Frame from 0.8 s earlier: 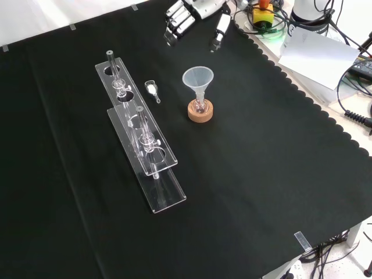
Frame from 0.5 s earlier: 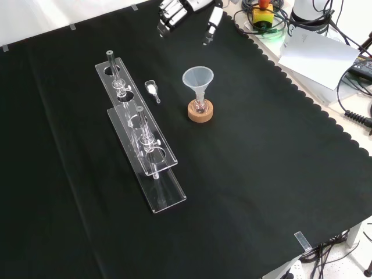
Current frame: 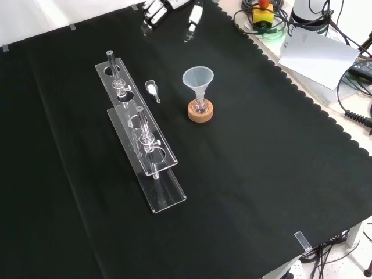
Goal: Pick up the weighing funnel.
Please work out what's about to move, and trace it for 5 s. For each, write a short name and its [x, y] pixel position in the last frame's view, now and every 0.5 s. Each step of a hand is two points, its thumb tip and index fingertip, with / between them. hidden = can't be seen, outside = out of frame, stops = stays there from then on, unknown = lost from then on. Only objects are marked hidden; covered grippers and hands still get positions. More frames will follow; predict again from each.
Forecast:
white five-fingered robot hand: [185, 42]/[146, 35] [173, 45]/[138, 42] [164, 58]/[133, 53] [158, 69]/[129, 63] [159, 74]/[131, 70] [160, 77]/[133, 73] [161, 81]/[134, 76] [161, 83]/[136, 79] [160, 84]/[137, 81] [159, 85]/[137, 82] [159, 87]/[139, 84]

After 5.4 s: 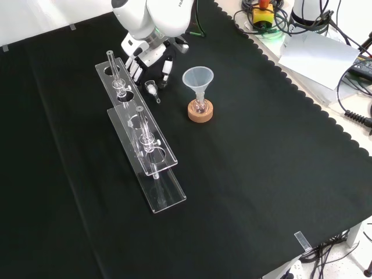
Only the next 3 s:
small glass weighing funnel with white powder: [152, 90] [152, 90] [150, 88] [149, 86] [150, 79] [151, 70] [152, 65]
white five-fingered robot hand: [160, 88]/[140, 87] [160, 88]/[141, 88] [159, 87]/[140, 86] [158, 85]/[140, 85] [160, 78]/[141, 77] [162, 69]/[142, 68] [163, 63]/[143, 62]

